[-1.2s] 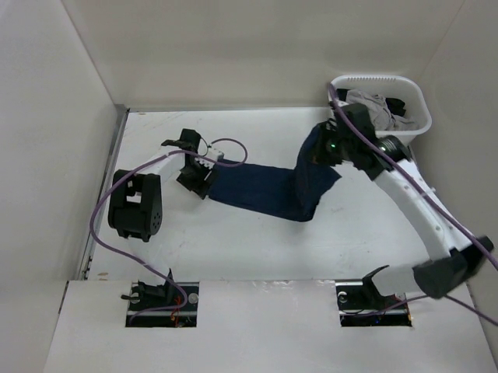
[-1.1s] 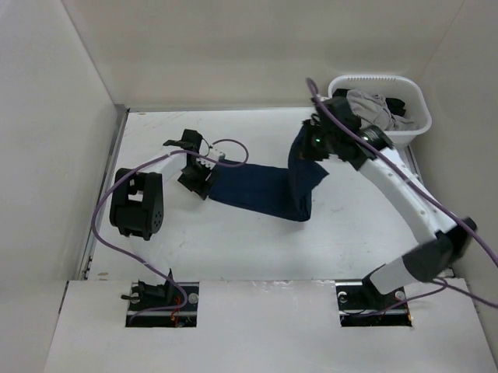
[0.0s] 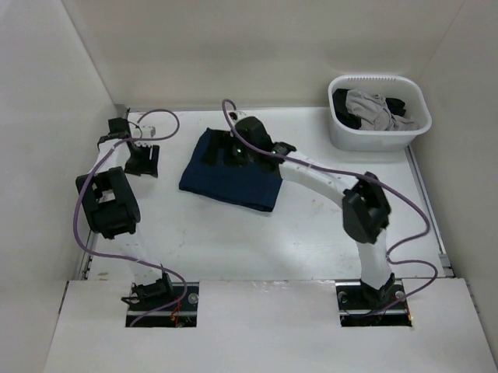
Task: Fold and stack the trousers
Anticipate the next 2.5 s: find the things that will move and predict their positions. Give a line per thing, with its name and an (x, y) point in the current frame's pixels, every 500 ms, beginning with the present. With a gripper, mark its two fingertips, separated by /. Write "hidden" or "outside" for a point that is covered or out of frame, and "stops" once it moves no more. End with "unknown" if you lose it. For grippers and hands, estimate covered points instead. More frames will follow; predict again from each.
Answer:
navy blue trousers: (231, 173) (235, 177) (239, 180) (250, 188) stops
robot's left gripper: (144, 174)/(159, 176) (176, 164)/(190, 169) (188, 191)/(197, 195) (193, 208)/(204, 213) (149, 171)/(166, 173) (98, 150)/(123, 150)
robot's right gripper: (202, 158)/(223, 159) (263, 189)/(283, 198) (274, 200)/(274, 200) (293, 202)/(299, 206) (314, 164)/(340, 169) (382, 160)/(411, 173)

